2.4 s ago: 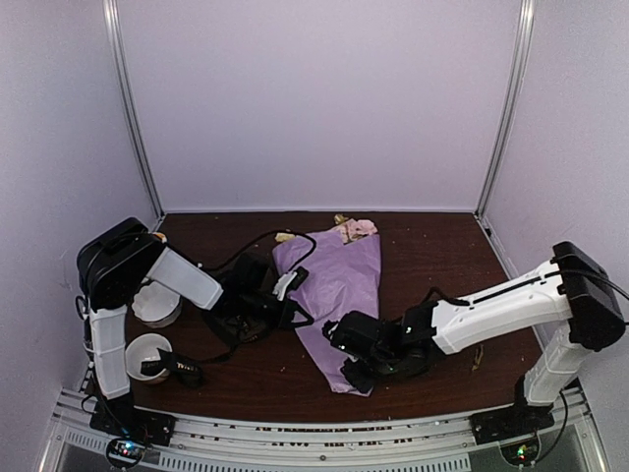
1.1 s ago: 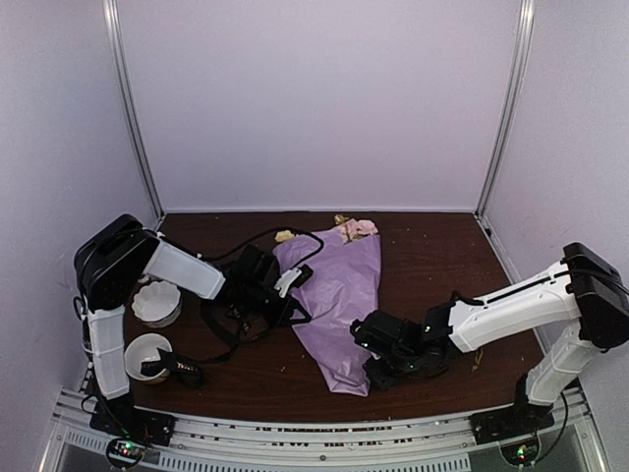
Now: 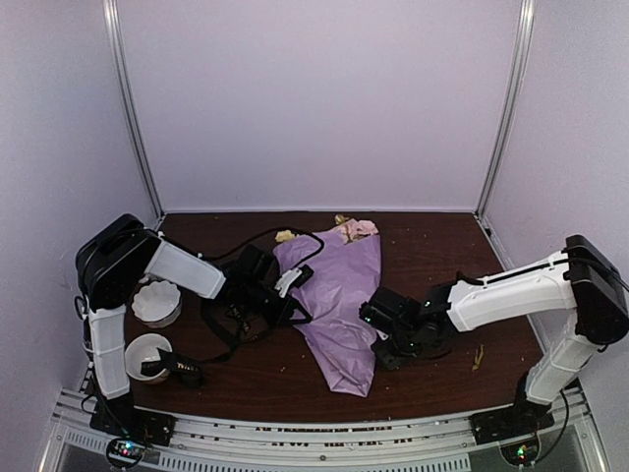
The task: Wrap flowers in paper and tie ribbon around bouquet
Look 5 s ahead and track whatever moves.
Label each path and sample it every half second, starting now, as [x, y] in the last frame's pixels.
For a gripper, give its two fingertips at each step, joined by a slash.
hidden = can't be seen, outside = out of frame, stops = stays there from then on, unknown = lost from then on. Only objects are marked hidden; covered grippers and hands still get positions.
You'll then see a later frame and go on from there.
robot's left gripper: [309, 320]/[309, 320] [309, 319]/[309, 319] [307, 314]/[313, 318] [261, 268]/[278, 275] [290, 291]/[302, 297] [303, 314]/[313, 318] [304, 314]/[313, 318] [304, 314]/[313, 318] [304, 314]/[313, 318] [297, 308]/[307, 314] [265, 317]/[278, 324]
robot's right gripper: [384, 353]/[388, 350] [325, 348]/[330, 345] [322, 381]/[326, 377] [322, 381]/[326, 377] [320, 381]/[325, 377] [319, 378]/[324, 374] [334, 327]/[363, 319] [348, 339]/[376, 340] [346, 341]/[353, 342] [350, 341]/[351, 341] [355, 342]/[356, 342]

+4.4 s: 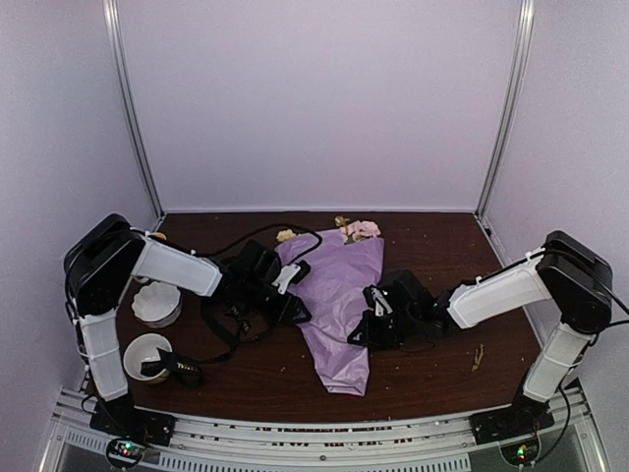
flower bouquet in purple paper: [337, 293] [338, 294] [339, 294] [339, 295] [337, 293] [331, 290] [331, 290] [331, 290] [331, 290] [329, 289] [323, 288]
black ribbon with gold lettering: [214, 340] [214, 340] [215, 341] [218, 342] [228, 354] [245, 383] [228, 362] [230, 367] [233, 371] [240, 374] [287, 378]
robot's left gripper: [300, 313]/[310, 318] [271, 306]/[283, 313] [272, 322]/[282, 329] [273, 319]/[273, 319] [264, 274]/[264, 274] [275, 328]/[275, 328] [209, 301]/[228, 310] [264, 322]/[274, 346] [295, 378]/[293, 411] [301, 387]/[301, 387] [397, 356]/[397, 356]
robot's right gripper: [349, 341]/[350, 341] [354, 341]/[355, 341] [356, 343]/[357, 343] [358, 343]/[359, 343] [357, 338]/[358, 339] [356, 331]/[357, 331] [355, 329]/[357, 329] [355, 329]/[356, 329] [355, 331]/[357, 331] [353, 331]/[355, 331] [346, 326]/[347, 326]

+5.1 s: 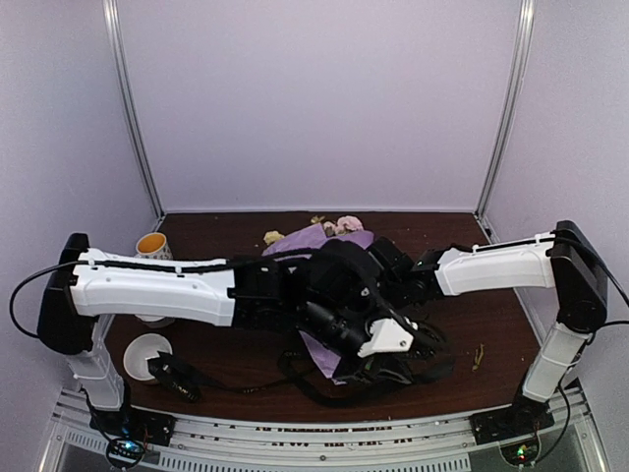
robot's left gripper: [411, 380]/[411, 380] [410, 344]/[403, 382] [279, 298]/[302, 306] [288, 331]/[313, 329] [302, 334]/[321, 329] [312, 333]/[312, 333] stops
robot's right gripper: [345, 326]/[346, 326] [344, 323]/[345, 323] [345, 327]/[346, 327] [338, 325]/[340, 325] [331, 322]/[333, 322] [331, 324]/[334, 325] [406, 342]/[437, 340] [440, 393]/[473, 386] [442, 391]/[470, 398] [439, 405]/[466, 407] [440, 397]/[441, 397]

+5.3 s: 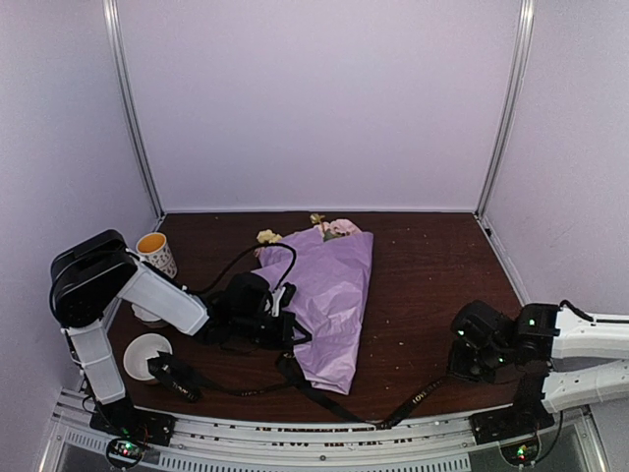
black ribbon with gold lettering: [295, 385] [294, 355] [293, 330] [292, 334] stops
robot's left gripper: [310, 338]/[310, 338] [311, 323]/[311, 323] [314, 318]/[314, 318] [323, 335]/[323, 335] [322, 335]/[324, 334] [276, 297]/[293, 299] [166, 321]/[185, 313] [165, 341]/[180, 329] [159, 343]/[174, 330] [151, 343]/[163, 334] [181, 364]/[197, 360]
robot's right gripper: [449, 371]/[450, 371] [446, 258]/[446, 258] [494, 160]/[494, 161] [383, 188]/[383, 188] [334, 284]/[334, 284] [336, 304]/[336, 304] [341, 307]/[341, 307] stops

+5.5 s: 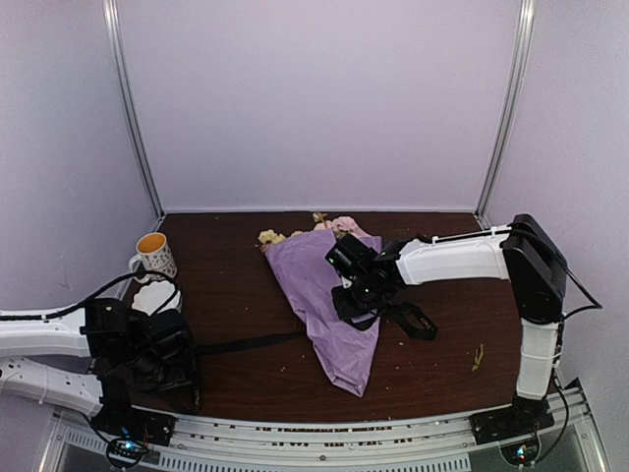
black ribbon with gold lettering: [292, 336] [294, 336] [295, 335] [300, 332] [316, 317] [334, 304] [332, 307] stops
robot's left gripper: [164, 387]/[191, 378] [149, 391]/[181, 379] [165, 391]/[178, 382] [192, 345]/[192, 345] [233, 249]/[233, 249] [309, 230]/[309, 230] [321, 244]/[321, 244] [324, 254]/[324, 254] [325, 259]/[325, 259] [324, 247]/[339, 261] [331, 281]/[337, 306]
robot's right gripper: [346, 309]/[347, 309] [348, 309]/[348, 309] [347, 309]/[347, 309] [347, 309]/[348, 309] [341, 252]/[341, 252] [300, 237]/[300, 237] [293, 225]/[318, 231] [334, 205]/[352, 213] [308, 231]/[309, 232] [358, 224]/[358, 224] [362, 249]/[362, 249]

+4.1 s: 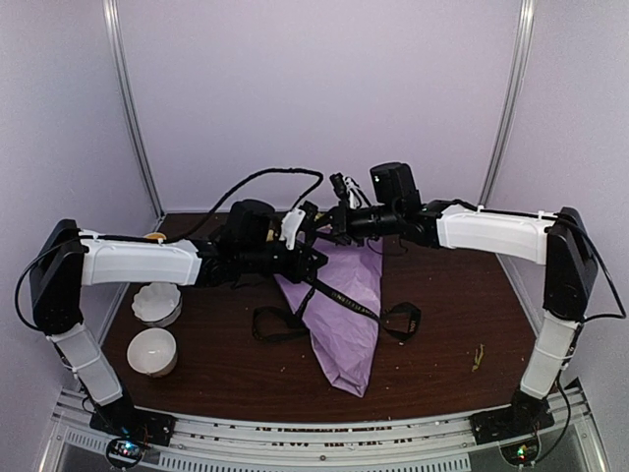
robot's left gripper: [324, 259]/[327, 260] [325, 248]/[341, 266] [331, 280]/[335, 304] [329, 281]/[330, 304] [329, 292]/[329, 305] [329, 298]/[329, 298] [320, 268]/[323, 290] [320, 282]/[321, 296] [318, 289]/[318, 289] [314, 259]/[314, 259] [311, 237]/[311, 237]
robot's right gripper: [310, 230]/[310, 230] [363, 229]/[364, 229] [362, 253]/[362, 253] [363, 257]/[363, 257] [365, 265]/[366, 265] [361, 254]/[361, 254] [361, 249]/[362, 249] [362, 250]/[362, 250] [360, 250]/[360, 250] [343, 250]/[344, 250] [337, 300]/[339, 299]

